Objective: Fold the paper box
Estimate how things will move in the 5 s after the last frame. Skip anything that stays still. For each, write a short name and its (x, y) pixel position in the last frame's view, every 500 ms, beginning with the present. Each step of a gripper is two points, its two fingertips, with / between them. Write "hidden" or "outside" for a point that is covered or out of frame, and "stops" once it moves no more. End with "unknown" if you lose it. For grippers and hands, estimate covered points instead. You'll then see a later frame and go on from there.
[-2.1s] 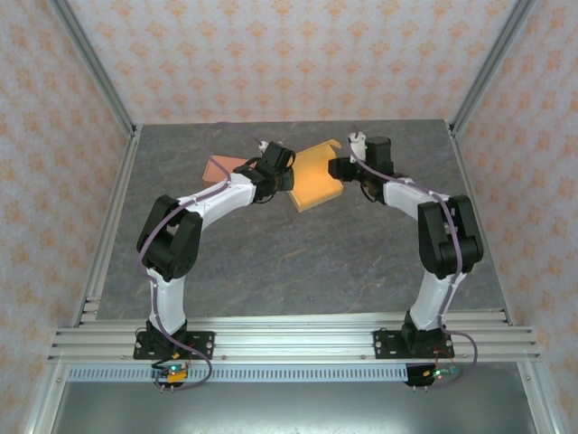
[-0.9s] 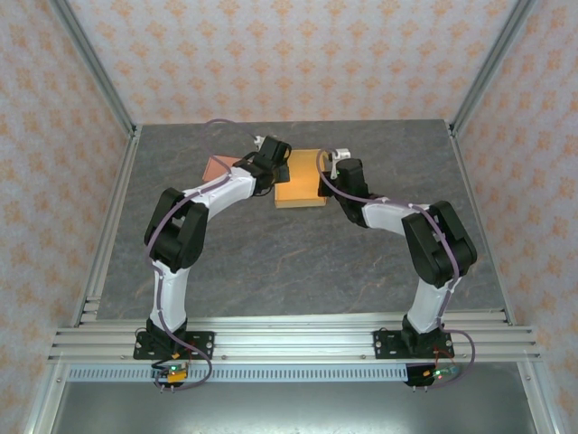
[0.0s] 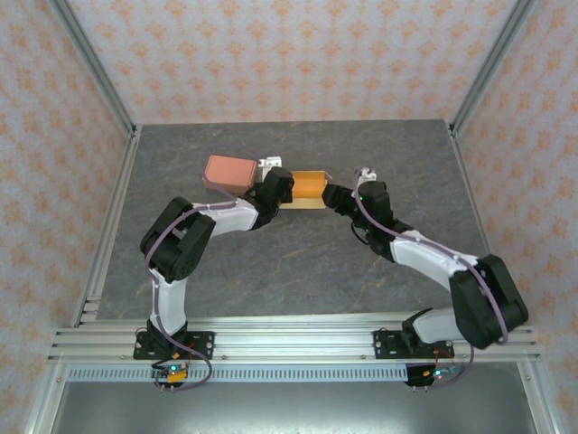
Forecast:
robot's left gripper: (277, 182)/(278, 182) (276, 185)/(279, 185) (265, 199)/(283, 201) (257, 182)/(279, 183) (268, 191)/(283, 190) (274, 192)/(279, 190) (271, 190)/(275, 189) (268, 187)/(270, 186) stops
robot's right gripper: (327, 187)/(342, 191) (332, 154)/(349, 166) (322, 180)/(339, 179) (322, 186)/(339, 184) (332, 183)/(346, 193) (319, 184)/(329, 199) (316, 179)/(323, 195) (314, 175)/(319, 192) stops

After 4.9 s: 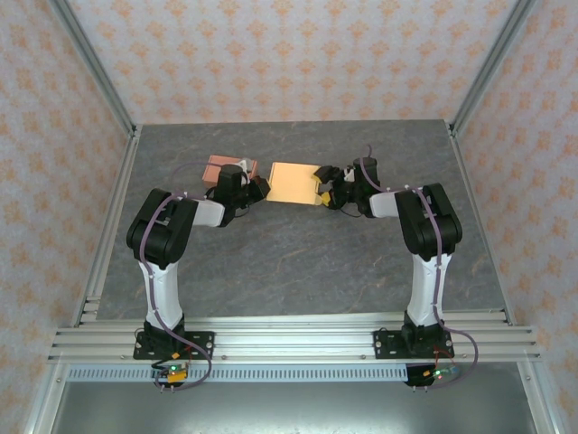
yellow paper box: (294, 184) (293, 180) (291, 179) (295, 187) (302, 203) (305, 210) (305, 211) (306, 210) stops
robot's left gripper: (267, 186)/(267, 186) (266, 186)/(266, 186) (265, 186)/(266, 185) (254, 183)/(268, 182) (269, 212)/(283, 231) (280, 211)/(289, 227) (287, 206)/(296, 225) (290, 208)/(295, 220) (292, 209)/(296, 221) stops
robot's right gripper: (312, 177)/(318, 194) (315, 174)/(321, 191) (305, 169)/(309, 181) (313, 177)/(315, 189) (318, 193)/(323, 205) (318, 203)/(323, 215) (317, 201)/(321, 213) (318, 199)/(322, 213) (335, 181)/(341, 203) (341, 200)/(355, 200) (334, 196)/(343, 193)

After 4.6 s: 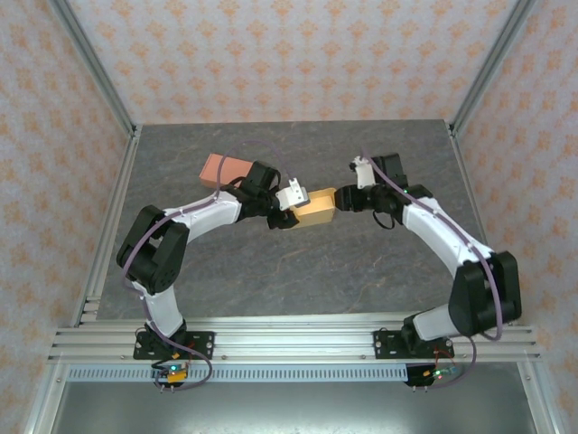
robot's left gripper: (295, 208)/(298, 219) (297, 208)/(300, 219) (297, 207)/(301, 218) (296, 206)/(300, 218) (294, 203)/(299, 216) (267, 184)/(283, 200) (279, 190)/(290, 199) (287, 186)/(290, 187) (287, 188)/(290, 190) (275, 184)/(284, 190) (285, 182)/(288, 185)
robot's right gripper: (337, 198)/(349, 196) (332, 192)/(343, 189) (334, 191)/(337, 191) (334, 189)/(334, 189) (336, 194)/(336, 194) (338, 194)/(338, 194) (338, 193)/(338, 193) (336, 192)/(336, 192) stops

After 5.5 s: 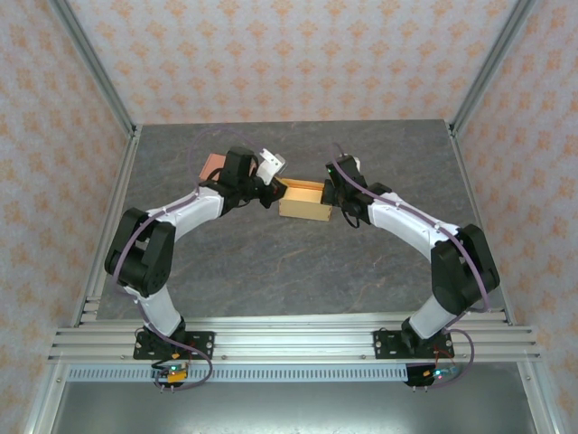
robot's left gripper: (287, 187)/(287, 187) (285, 185)/(292, 193) (271, 179)/(278, 186) (279, 184)/(280, 185) (284, 186)/(284, 186) (284, 185)/(284, 185) (285, 170)/(285, 170) (288, 171)/(288, 171) stops
robot's right gripper: (334, 191)/(334, 191) (331, 192)/(331, 192) (331, 192)/(331, 192) (332, 192)/(332, 192) (333, 200)/(333, 200) (332, 202)/(332, 202) (332, 190)/(332, 190) (337, 182)/(337, 182) stops

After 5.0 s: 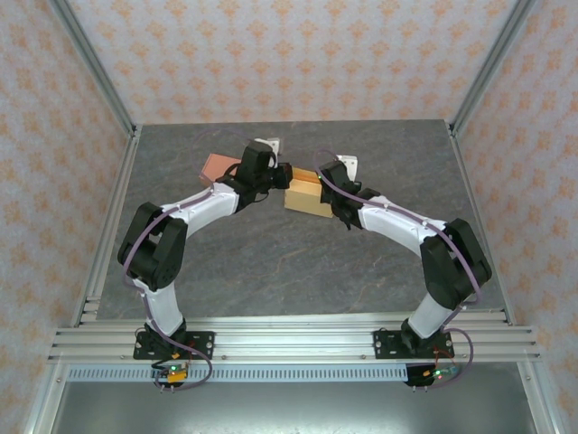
yellow paper box: (310, 192) (313, 200) (317, 206) (319, 207) (320, 207) (321, 204) (320, 203) (320, 200) (316, 209) (312, 220) (310, 224)
robot's left gripper: (291, 171)/(291, 171) (289, 189)/(289, 189) (292, 196)/(292, 196) (294, 195)/(294, 195) (290, 196)/(303, 200) (294, 175)/(309, 179) (293, 188)/(304, 190) (290, 186)/(301, 188) (280, 191)/(292, 193) (265, 195)/(283, 203) (173, 173)/(212, 173)
robot's right gripper: (339, 185)/(339, 185) (338, 186)/(339, 186) (338, 187)/(357, 191) (335, 196)/(345, 217) (340, 198)/(345, 213) (339, 196)/(345, 210) (343, 194)/(350, 210) (348, 200)/(357, 216) (352, 193)/(363, 212) (378, 184)/(390, 208) (401, 160)/(436, 170)

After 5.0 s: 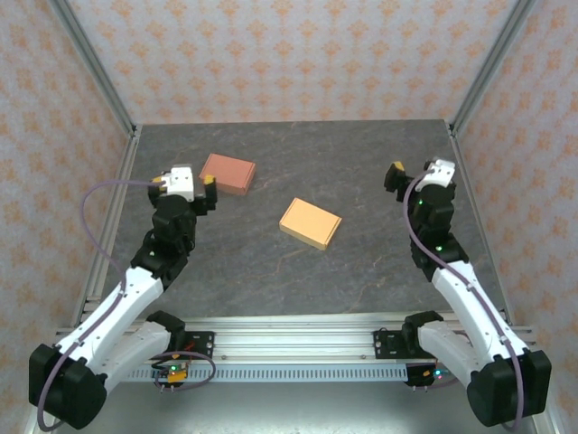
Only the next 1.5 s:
robot's left gripper: (166, 178)/(205, 176) (167, 219)/(200, 219) (180, 202)/(210, 202) (179, 201)/(210, 200)
robot's right gripper: (400, 164)/(436, 174) (384, 211)/(416, 215) (393, 198)/(424, 206) (394, 196)/(424, 204)

